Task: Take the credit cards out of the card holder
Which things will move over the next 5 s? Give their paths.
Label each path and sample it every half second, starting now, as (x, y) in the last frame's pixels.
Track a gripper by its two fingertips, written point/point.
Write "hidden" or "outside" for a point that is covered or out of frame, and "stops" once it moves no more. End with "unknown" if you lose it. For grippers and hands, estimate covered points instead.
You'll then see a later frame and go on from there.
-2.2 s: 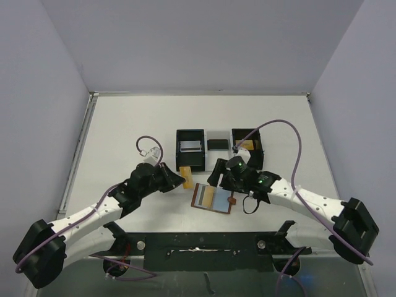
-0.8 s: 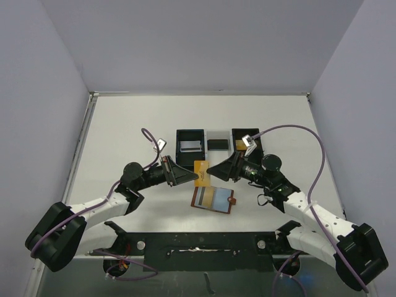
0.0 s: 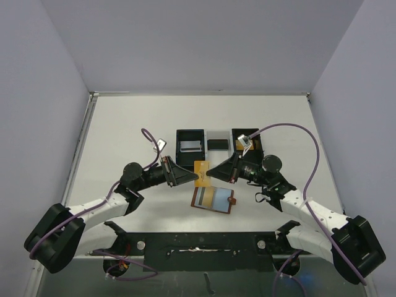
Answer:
gold credit card: (202, 174) (216, 162) hidden hidden hidden hidden hidden hidden hidden hidden (244, 144)
robot's left gripper: (198, 176)/(198, 176) (185, 169)/(193, 169) (151, 159)/(165, 159) (142, 160)/(156, 160) (141, 161)/(156, 160) (142, 163)/(157, 163) (142, 164)/(157, 164) (142, 165)/(157, 165) stops
robot's right gripper: (207, 172)/(207, 172) (219, 162)/(219, 162) (246, 155)/(246, 155) (254, 146)/(254, 146) (252, 146)/(252, 146) (248, 144)/(248, 144) (245, 140)/(245, 140) (243, 144)/(244, 142) (242, 147)/(242, 143) (241, 148)/(243, 140) (244, 136)/(248, 125)

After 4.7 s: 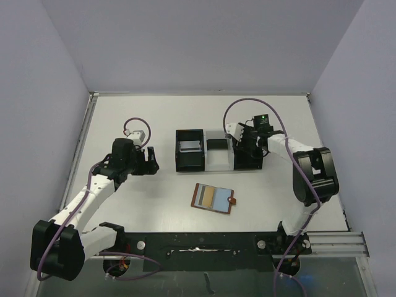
robot's left gripper: (144, 167)/(158, 167) (143, 166)/(158, 166) (143, 163)/(160, 163) (150, 161)/(165, 161) (176, 175)/(185, 175) (188, 183)/(195, 182) (196, 187)/(200, 187) (201, 192)/(203, 192) stops
robot's right gripper: (241, 145)/(244, 136) (244, 126)/(254, 114) (231, 131)/(248, 122) (222, 171)/(230, 176) (209, 179)/(216, 184) (206, 189)/(213, 193) (208, 190)/(213, 194) (209, 192)/(212, 194) (210, 193)/(212, 195) stops

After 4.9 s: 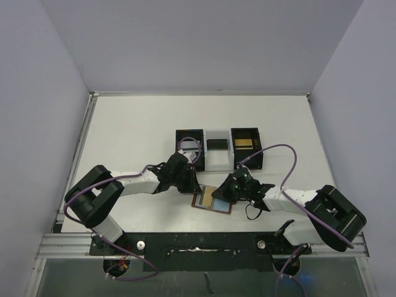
robot's left gripper: (201, 192)/(201, 192) (201, 192)/(202, 192) (201, 193)/(202, 193) (202, 194)/(203, 194) (201, 192)/(202, 192) (211, 197)/(213, 197) (206, 196)/(208, 197) (205, 194)/(206, 195) (208, 192)/(211, 193) (207, 195)/(208, 195) (207, 195)/(208, 196)

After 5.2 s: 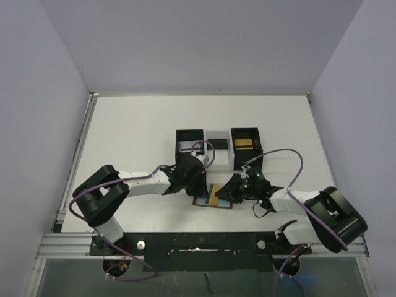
gold card with black stripe: (214, 195) (215, 194) (217, 192) (221, 188) (216, 192) (220, 177) (223, 166) hidden hidden hidden hidden
robot's left gripper: (207, 195)/(208, 195) (207, 195)/(208, 195) (207, 195)/(208, 195) (206, 194)/(208, 194) (200, 184)/(204, 185) (170, 171)/(177, 170) (146, 163)/(161, 162) (138, 164)/(154, 163) stops
robot's right gripper: (215, 194)/(217, 195) (214, 192)/(215, 194) (216, 192)/(216, 192) (222, 187)/(222, 187) (217, 191)/(217, 191) (217, 181)/(217, 181) (233, 157)/(233, 157) (262, 149)/(262, 149) (255, 149)/(255, 149) (250, 143)/(250, 143) (247, 143)/(247, 143)

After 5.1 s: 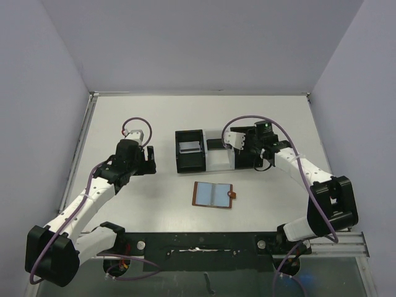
robot's right gripper: (247, 143)/(247, 143) (245, 139)/(245, 139) (244, 141)/(244, 141) (244, 140)/(244, 140) (243, 143)/(244, 140) (243, 145)/(244, 141) (242, 142)/(244, 135) (245, 121)/(261, 108) (255, 137)/(276, 141) (218, 168)/(237, 173) (202, 181)/(218, 184)

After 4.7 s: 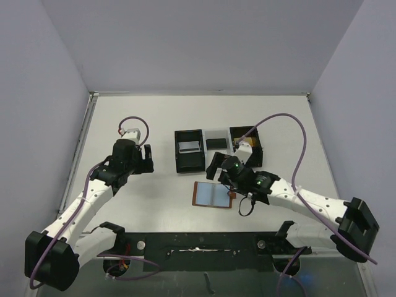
robot's left gripper: (135, 164)/(152, 163) (135, 163)/(151, 162) (134, 163)/(151, 162) (134, 163)/(151, 162) (134, 163)/(151, 162) (135, 163)/(151, 162) (135, 163)/(151, 163) (135, 163)/(151, 163) (135, 163)/(152, 163) (153, 163)/(167, 162) (187, 183)/(196, 183)
robot's right gripper: (208, 169)/(228, 174) (201, 182)/(216, 185) (197, 184)/(209, 186) (198, 188)/(211, 190) (199, 188)/(211, 189) (203, 188)/(209, 189) (195, 188)/(209, 189) (198, 188)/(207, 188) (199, 188)/(207, 188) (202, 185)/(218, 187) (214, 194)/(230, 196)

